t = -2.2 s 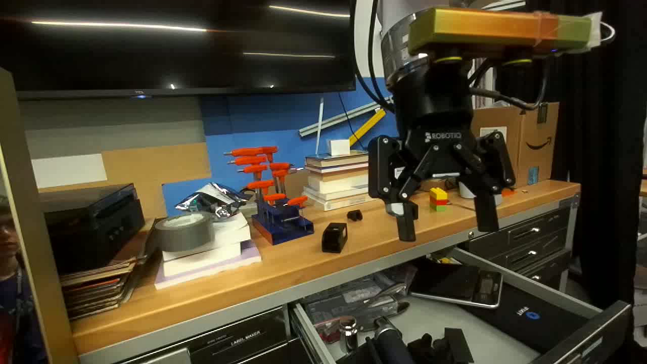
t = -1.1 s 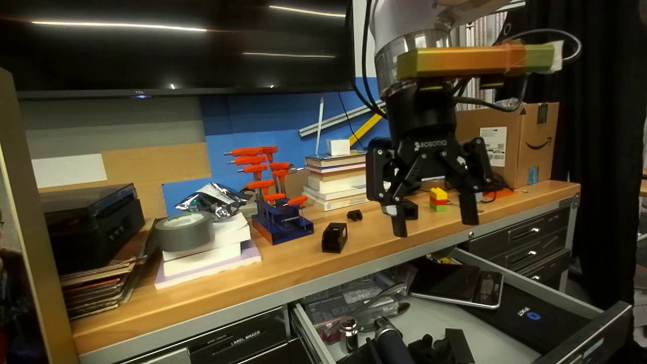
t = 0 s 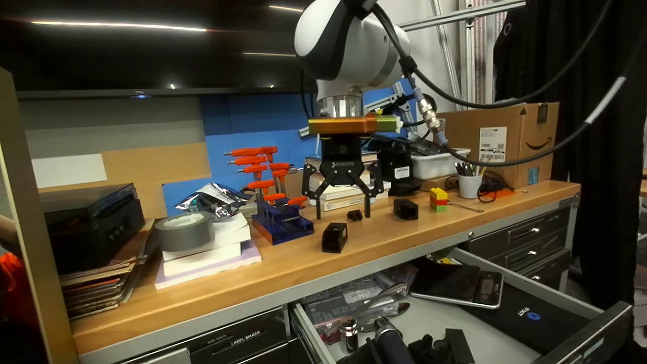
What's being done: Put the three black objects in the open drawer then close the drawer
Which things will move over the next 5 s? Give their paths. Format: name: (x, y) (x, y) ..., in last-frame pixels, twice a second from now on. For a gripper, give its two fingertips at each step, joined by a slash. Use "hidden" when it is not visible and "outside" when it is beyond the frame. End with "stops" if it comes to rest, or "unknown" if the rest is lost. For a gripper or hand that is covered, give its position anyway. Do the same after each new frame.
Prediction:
black rectangular block: (335, 238) (335, 238) (335, 238) (335, 238) (338, 240) (360, 251) (422, 282) (482, 312) (518, 328) (509, 321) (513, 338)
gripper: (367, 217)/(322, 219) (359, 226)/(320, 225) (359, 235)/(323, 233) (354, 235)/(320, 232) (346, 245)/(327, 244) (357, 249)/(337, 250) (403, 265)/(379, 268) (505, 321)/(473, 324) (536, 331)/(504, 330) (515, 321)/(487, 320) (528, 346)/(503, 347)

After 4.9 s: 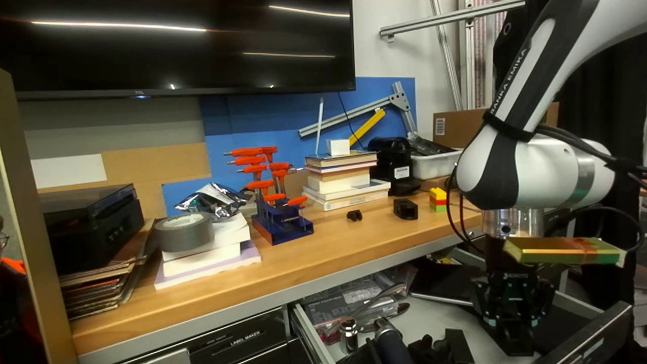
black rectangular block: (516, 336) (507, 344) (498, 340) stops
gripper: (524, 339)/(498, 340) (541, 358)/(509, 361) (541, 337)/(497, 344) (509, 259)/(465, 267) (484, 206)/(446, 218) (475, 194)/(443, 208) (462, 191)/(435, 202) (441, 196)/(417, 203) (428, 202)/(406, 207) (422, 212)/(401, 217) (414, 214)/(401, 216)

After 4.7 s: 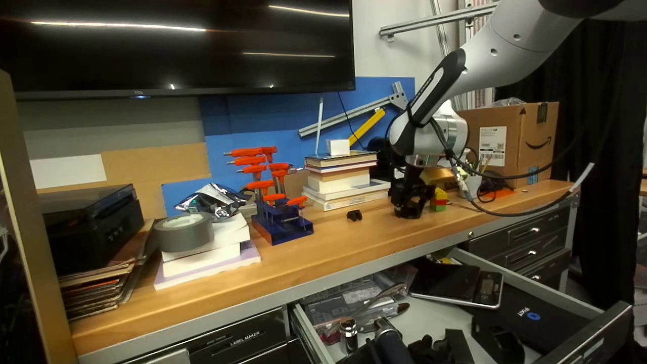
black rectangular block: (407, 209) (409, 211) (414, 222) (429, 247) (435, 280) (434, 298) (432, 307) (430, 316) stops
gripper: (419, 213)/(400, 217) (413, 215)/(402, 217) (417, 226)/(404, 229) (434, 250)/(418, 253) (446, 282)/(428, 285) (434, 314)/(417, 317) (447, 303)/(416, 308) (441, 246)/(407, 249) (411, 213)/(381, 217) (393, 215)/(368, 222) (380, 211)/(356, 218)

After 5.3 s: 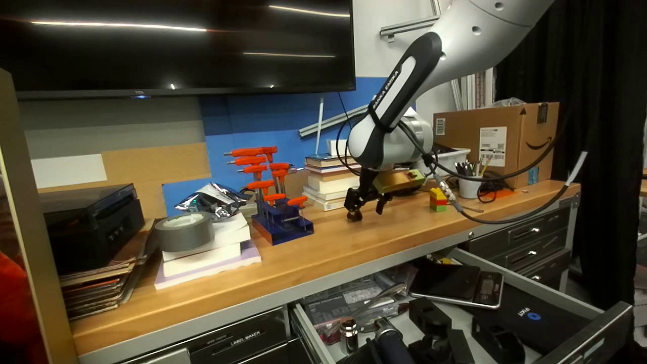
small black clip: (355, 215) (355, 215) (355, 215) (355, 215) (356, 215) (362, 215) (378, 218) (403, 230) (464, 282) (491, 328) (489, 351)
gripper: (378, 213)/(354, 220) (375, 214)/(353, 220) (371, 213)/(349, 219) (370, 215)/(348, 221) (366, 215)/(353, 219) (362, 217)/(351, 220) (375, 217)/(362, 222) (407, 225)/(392, 230) (475, 275)/(455, 280) (504, 334)/(481, 335) (488, 358)/(466, 358)

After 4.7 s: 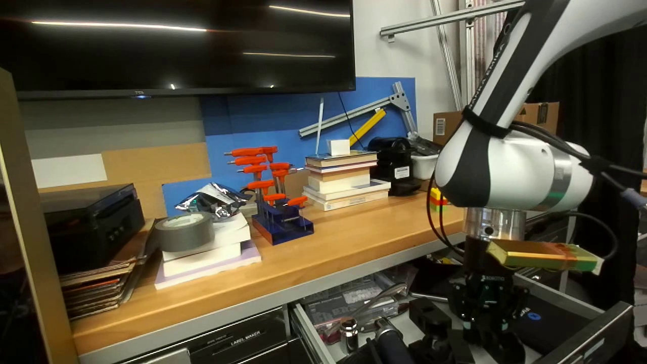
small black clip: (490, 340) (488, 357) hidden hidden hidden hidden hidden hidden hidden hidden hidden
gripper: (493, 342)/(471, 342) outside outside outside (520, 334)/(467, 341) (557, 344)/(489, 341) (547, 352)/(480, 336) (541, 359)/(480, 337) outside/(475, 358) outside outside

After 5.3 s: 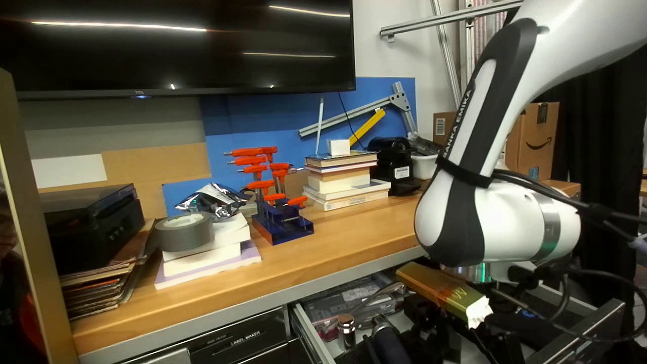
grey metal drawer with black front: (455, 318) (456, 318) (457, 319) (459, 320) (460, 322) (461, 323) (461, 323) (459, 321) (457, 319) (454, 317) (423, 296)
gripper: outside/(445, 356) outside/(426, 343) outside/(427, 344) (486, 348)/(436, 341) (507, 330)/(459, 339) (552, 309)/(495, 325) outside/(566, 354) outside outside outside outside

